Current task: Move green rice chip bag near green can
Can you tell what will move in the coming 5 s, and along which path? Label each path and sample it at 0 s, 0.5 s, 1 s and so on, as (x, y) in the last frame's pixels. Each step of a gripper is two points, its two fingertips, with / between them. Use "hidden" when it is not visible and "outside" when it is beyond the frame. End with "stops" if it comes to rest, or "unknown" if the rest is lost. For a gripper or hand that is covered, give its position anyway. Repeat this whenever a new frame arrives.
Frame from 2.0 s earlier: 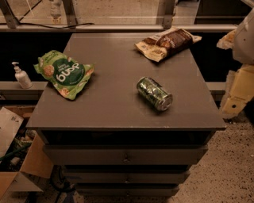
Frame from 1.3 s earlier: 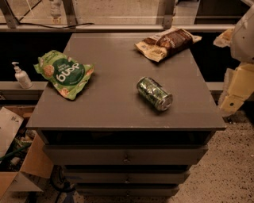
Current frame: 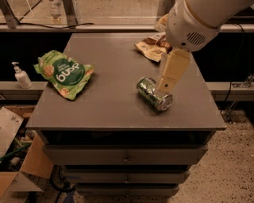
green rice chip bag: (65, 73) (65, 73) (65, 73) (65, 73) (65, 73) (65, 73) (65, 73) (65, 73) (66, 74) (70, 73) (76, 73)
robot gripper: (160, 94)/(156, 29) (149, 92)/(146, 29) (132, 88)/(129, 31) (111, 86)/(113, 33) (93, 84)/(97, 37) (79, 87)/(84, 44) (69, 92)/(75, 51) (64, 93)/(69, 53) (63, 91)/(68, 57) (68, 86)/(71, 64) (73, 81)/(76, 68)

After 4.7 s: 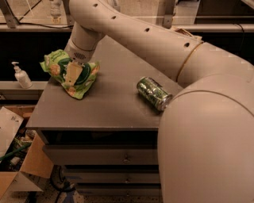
green rice chip bag: (71, 73) (78, 73) (82, 67) (85, 61) (94, 56) (113, 51) (131, 43) (147, 36) (161, 34) (162, 39) (163, 46)
robot gripper: (69, 84)/(72, 66) (75, 80)/(77, 69) (79, 71)/(81, 64) (82, 64)/(84, 58) (90, 59)/(92, 53) (109, 53)/(111, 47) (126, 46)/(128, 40) (141, 39)/(144, 33) (154, 37)/(157, 31) (155, 42)/(158, 36) (157, 48)/(159, 42)

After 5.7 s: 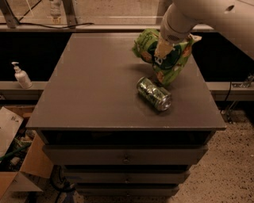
green rice chip bag: (164, 55) (162, 59) (160, 63) (158, 66) (159, 67) stops
green can: (154, 94) (154, 94) (154, 94) (154, 94) (152, 97) (150, 100) (144, 105) (137, 110) (135, 111) (140, 107) (146, 103)
robot gripper: (159, 58)/(161, 52) (157, 62)/(159, 56) (155, 67)/(157, 60) (153, 72)/(156, 61) (152, 77)/(154, 56) (151, 81)/(153, 51) (150, 83)/(152, 46) (148, 80)/(151, 45) (149, 77)/(152, 42) (152, 73)/(156, 39) (155, 70)/(160, 36)

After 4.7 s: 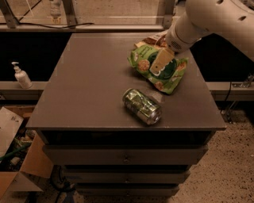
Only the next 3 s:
green can: (142, 106) (149, 101) (157, 96) (161, 92) stops
robot gripper: (153, 72)/(158, 38) (154, 69)/(159, 36) (149, 67)/(157, 35) (153, 66)/(163, 35) (165, 63)/(176, 34) (183, 58)/(195, 36) (197, 57)/(210, 47)

